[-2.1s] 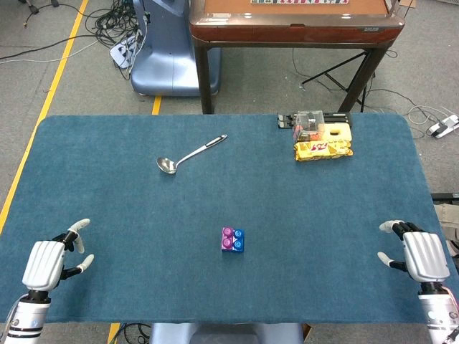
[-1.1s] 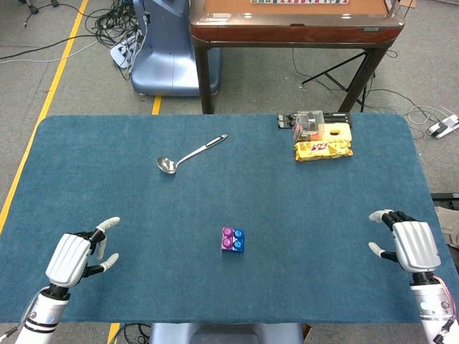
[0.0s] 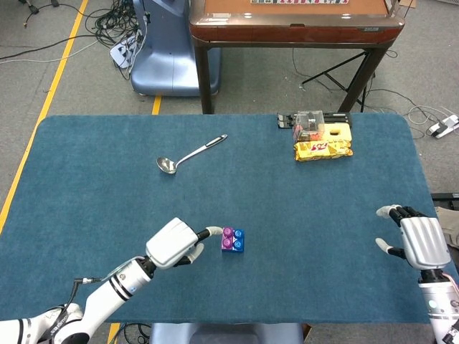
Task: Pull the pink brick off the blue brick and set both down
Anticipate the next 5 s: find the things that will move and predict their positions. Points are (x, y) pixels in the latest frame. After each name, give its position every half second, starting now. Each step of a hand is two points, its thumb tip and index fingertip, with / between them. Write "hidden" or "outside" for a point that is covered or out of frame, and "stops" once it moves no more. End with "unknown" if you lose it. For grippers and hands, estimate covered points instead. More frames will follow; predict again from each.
pink brick: (227, 239) (227, 239) (227, 239) (227, 239) (223, 238) (209, 238) (203, 240) stops
blue brick: (233, 241) (233, 241) (233, 241) (233, 241) (232, 240) (220, 239) (213, 239) stops
left robot hand: (202, 245)/(222, 231) (229, 249)/(248, 236) (227, 252)/(245, 241) (224, 253)/(238, 241) (217, 250)/(229, 239) (198, 245)/(210, 233) (179, 236)/(191, 223) (155, 227)/(166, 209) (132, 224)/(141, 204) (125, 227)/(134, 206) (126, 230)/(135, 209)
right robot hand: (377, 240)/(377, 213) (375, 240)/(374, 214) (372, 242)/(372, 215) (371, 243)/(370, 216) (368, 243)/(367, 216) (363, 241)/(362, 215) (340, 238)/(338, 211) (299, 236)/(293, 209) (260, 242)/(251, 213) (241, 247)/(232, 218) (233, 250)/(226, 218)

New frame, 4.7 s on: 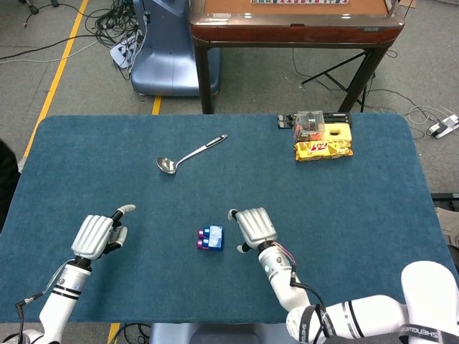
pink brick: (203, 240) (203, 240) (203, 240) (203, 240) (203, 239) (204, 238) (204, 238) (204, 238) (203, 236) (207, 223) (211, 212)
blue brick: (213, 239) (213, 239) (213, 239) (213, 238) (213, 235) (212, 234) (212, 234) (213, 235) (212, 233) (218, 220) (225, 209)
left robot hand: (125, 228)/(134, 207) (127, 231)/(136, 210) (127, 232)/(136, 212) (128, 233)/(136, 213) (128, 234)/(138, 214) (129, 234)/(138, 214) (130, 235)/(139, 215) (130, 236)/(140, 216) (131, 236)/(141, 216) (141, 239)/(146, 208) (159, 234)/(159, 196)
right robot hand: (238, 248)/(230, 218) (230, 251)/(222, 218) (221, 253)/(212, 216) (217, 252)/(207, 215) (218, 247)/(208, 210) (219, 245)/(209, 207) (219, 246)/(209, 212) (218, 247)/(210, 217) (216, 245)/(210, 218) (222, 233)/(217, 206) (229, 223)/(222, 194)

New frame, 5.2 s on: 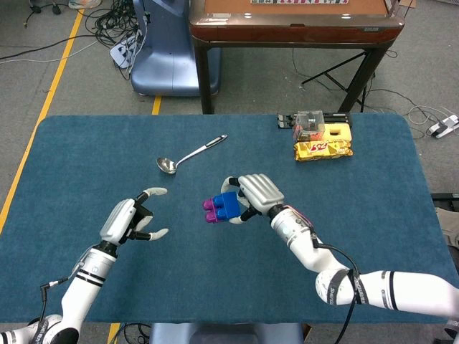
pink brick: (212, 210) (213, 202) (210, 198) (203, 198) (198, 198) (194, 196) (191, 195) stops
blue brick: (227, 206) (230, 199) (227, 195) (220, 195) (215, 195) (212, 194) (209, 193) stops
left robot hand: (167, 230)/(166, 191) (173, 224)/(171, 185) (180, 222)/(177, 182) (188, 220)/(181, 174) (192, 218)/(182, 166) (193, 212)/(179, 163) (195, 213)/(182, 163) (196, 212)/(186, 166) (197, 211)/(191, 175) (197, 212)/(193, 182) (198, 212)/(194, 183)
right robot hand: (230, 221)/(223, 191) (233, 214)/(225, 183) (229, 210)/(223, 180) (223, 210)/(217, 180) (217, 210)/(212, 180) (213, 209)/(209, 179) (209, 208)/(205, 178) (208, 209)/(204, 178) stops

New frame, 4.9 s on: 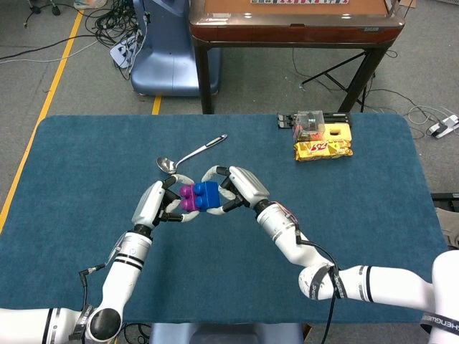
pink brick: (189, 198) (189, 198) (189, 199) (189, 199) (188, 203) (193, 221) (194, 226) (180, 204) (177, 199) stops
blue brick: (207, 196) (208, 195) (209, 196) (212, 196) (217, 198) (232, 204) (242, 207) (247, 214) (249, 220) stops
left robot hand: (198, 212)/(194, 183) (199, 211)/(194, 183) (198, 212)/(192, 183) (198, 212)/(191, 183) (196, 217)/(191, 189) (198, 235)/(197, 207) (195, 247)/(198, 208) (184, 245)/(183, 199) (166, 239)/(160, 191) (137, 228)/(122, 180) (98, 228)/(82, 183)
right robot hand: (207, 211)/(202, 181) (209, 210)/(204, 180) (210, 211)/(205, 181) (213, 210)/(208, 180) (220, 212)/(216, 183) (236, 217)/(230, 189) (246, 220)/(241, 194) (252, 226)/(245, 201) (262, 227)/(251, 189) (288, 220)/(278, 170) (347, 229)/(343, 181)

